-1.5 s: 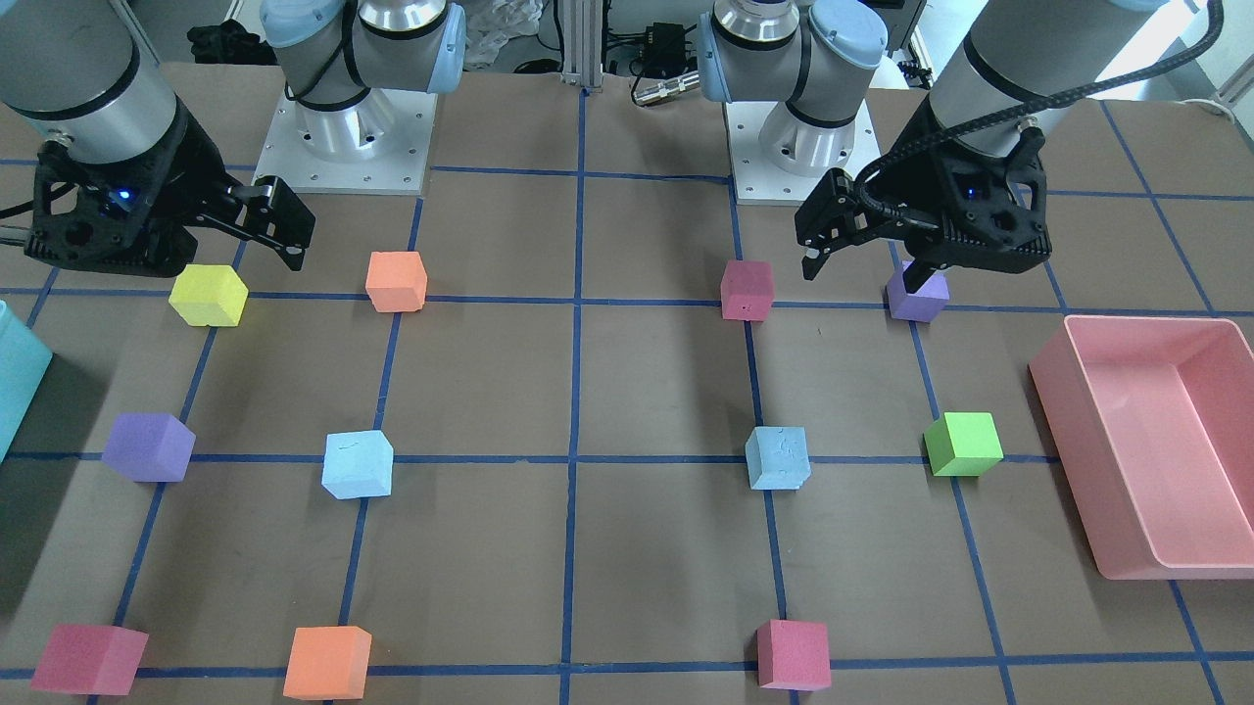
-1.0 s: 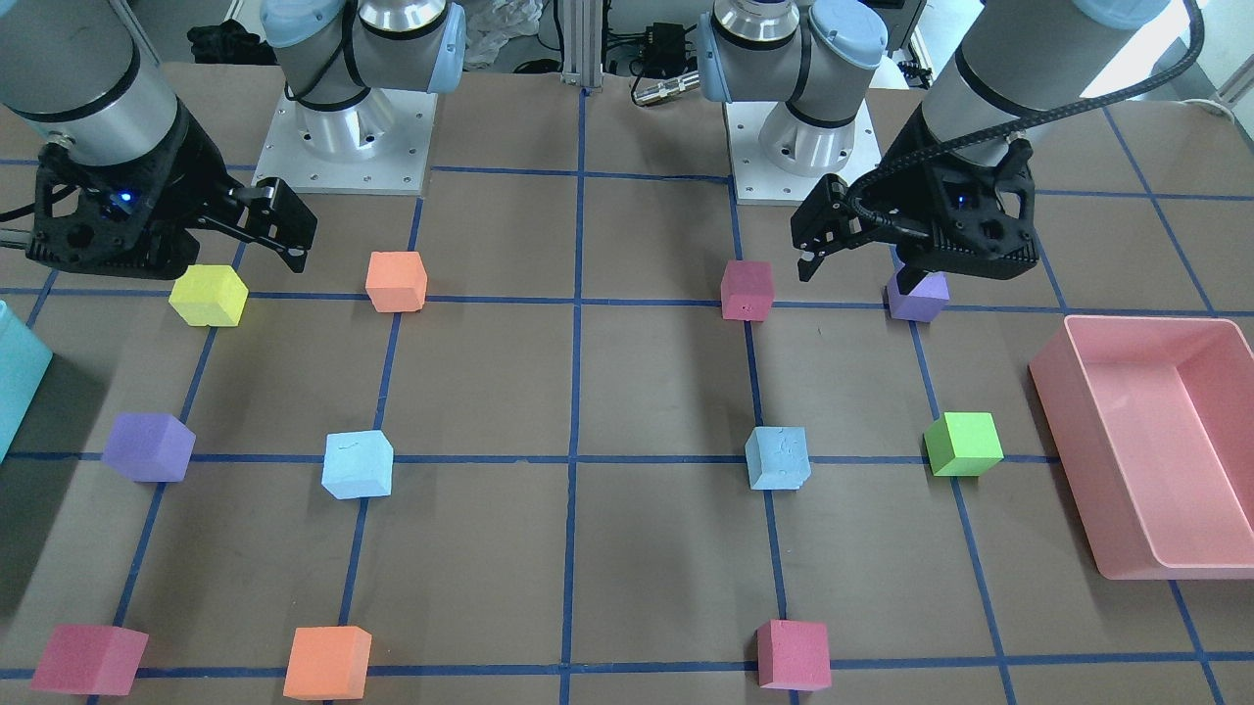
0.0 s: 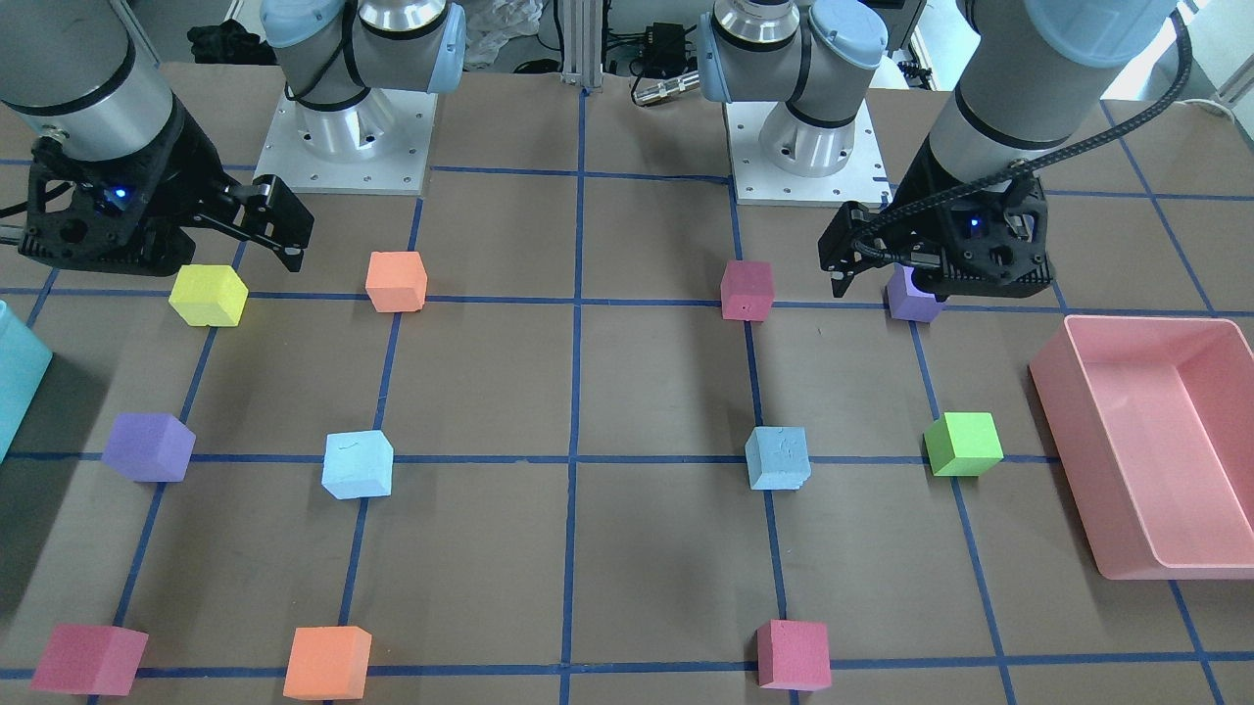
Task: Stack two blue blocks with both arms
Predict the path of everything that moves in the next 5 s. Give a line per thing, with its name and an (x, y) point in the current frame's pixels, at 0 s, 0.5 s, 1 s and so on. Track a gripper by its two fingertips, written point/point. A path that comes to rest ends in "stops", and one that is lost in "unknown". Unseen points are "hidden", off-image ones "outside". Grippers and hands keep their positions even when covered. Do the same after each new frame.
light blue block: (357, 464) (357, 464) (357, 464) (357, 464) (357, 464) (358, 464) (387, 456) (425, 440) (540, 361) (581, 335) (586, 337)
robot's left gripper: (932, 296)/(840, 292) (926, 301)/(835, 297) (885, 373)/(805, 370) (836, 435)/(766, 432) (812, 456)/(745, 450) (803, 476)/(759, 472) (814, 477)/(777, 475) (817, 479)/(778, 477) (808, 482)/(765, 480) (813, 476)/(769, 473) (810, 472)/(766, 470)
robot's right gripper: (297, 264)/(197, 258) (293, 260)/(193, 253) (301, 326)/(203, 321) (329, 458)/(238, 460) (374, 445)/(295, 453) (388, 450)/(313, 457) (379, 461)/(326, 466) (444, 432)/(398, 436) (566, 351)/(527, 351) (602, 322)/(567, 323) (609, 318)/(548, 319)

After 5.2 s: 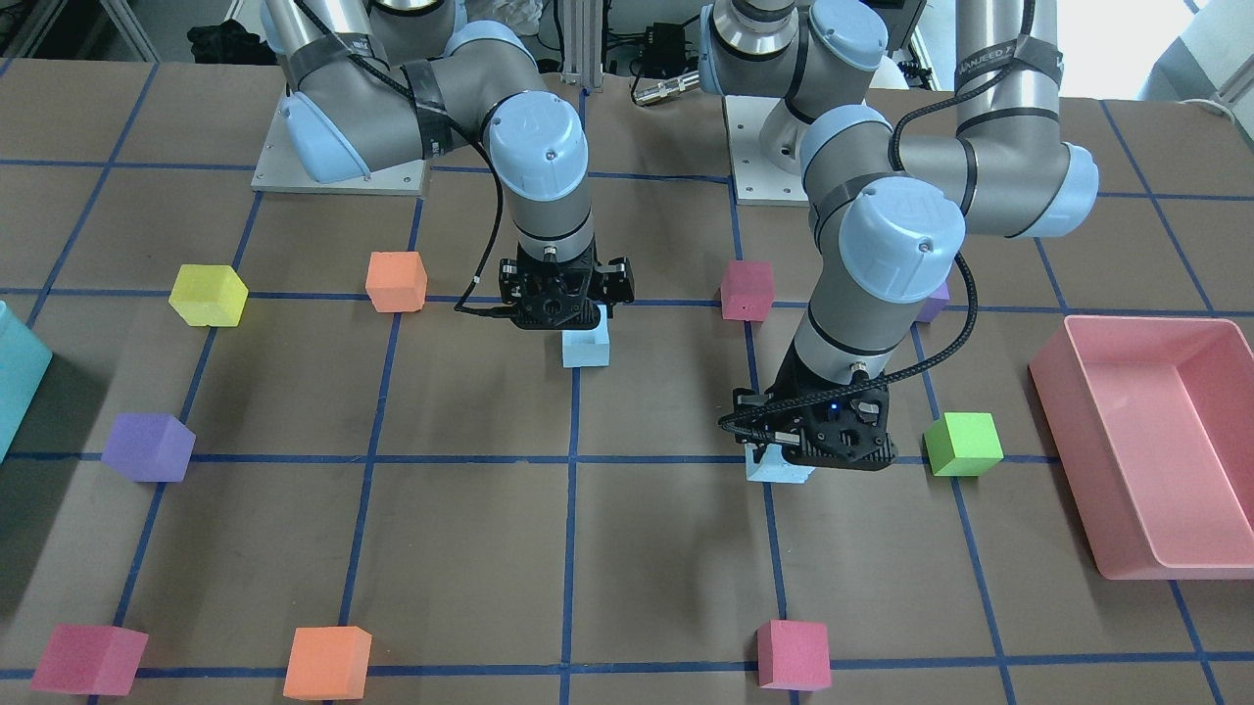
light blue block: (778, 452) (683, 398) (631, 359) (610, 335) (603, 330) (595, 324) stops
robot's left gripper: (800, 462)/(756, 459) (701, 407)/(657, 404) (638, 353)/(597, 351) (621, 335)/(581, 334) (615, 333)/(576, 332) (609, 332)/(570, 330) (620, 328)/(564, 325) (631, 328)/(561, 322) (683, 319)/(600, 310) (860, 296)/(768, 278) (935, 255)/(834, 243)
robot's right gripper: (605, 312)/(536, 312) (505, 346)/(426, 345) (368, 312)/(273, 306) (298, 258)/(187, 244) (318, 253)/(209, 244) stops

